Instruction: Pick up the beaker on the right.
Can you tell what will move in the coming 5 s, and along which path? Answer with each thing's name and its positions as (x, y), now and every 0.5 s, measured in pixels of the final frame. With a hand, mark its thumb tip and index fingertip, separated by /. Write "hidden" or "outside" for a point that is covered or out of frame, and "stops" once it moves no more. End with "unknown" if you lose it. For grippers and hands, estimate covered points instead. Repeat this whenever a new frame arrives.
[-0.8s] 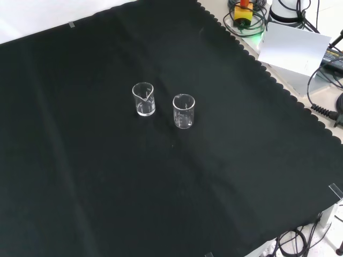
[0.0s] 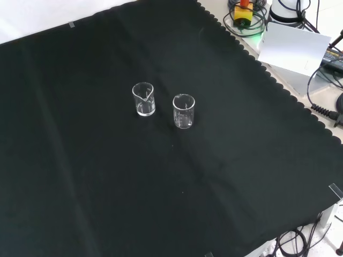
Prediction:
white five-fingered robot hand: outside outside outside outside (158, 34)/(118, 26) (151, 48)/(111, 42) (148, 66)/(109, 65) (155, 78)/(116, 82) (158, 85)/(118, 90) (159, 90)/(120, 96) (158, 95)/(120, 101)

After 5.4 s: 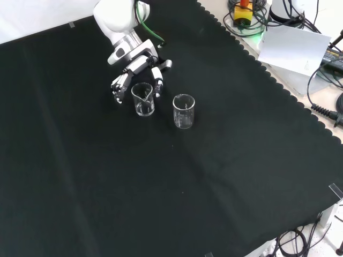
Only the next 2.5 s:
clear glass beaker: (143, 99) (143, 99) (143, 100) (143, 96) (143, 93) (144, 90)
white five-fingered robot hand: (157, 96)/(120, 102) (157, 97)/(123, 104) (158, 97)/(125, 106) (158, 96)/(128, 103) (158, 94)/(130, 100) (158, 93)/(132, 97)

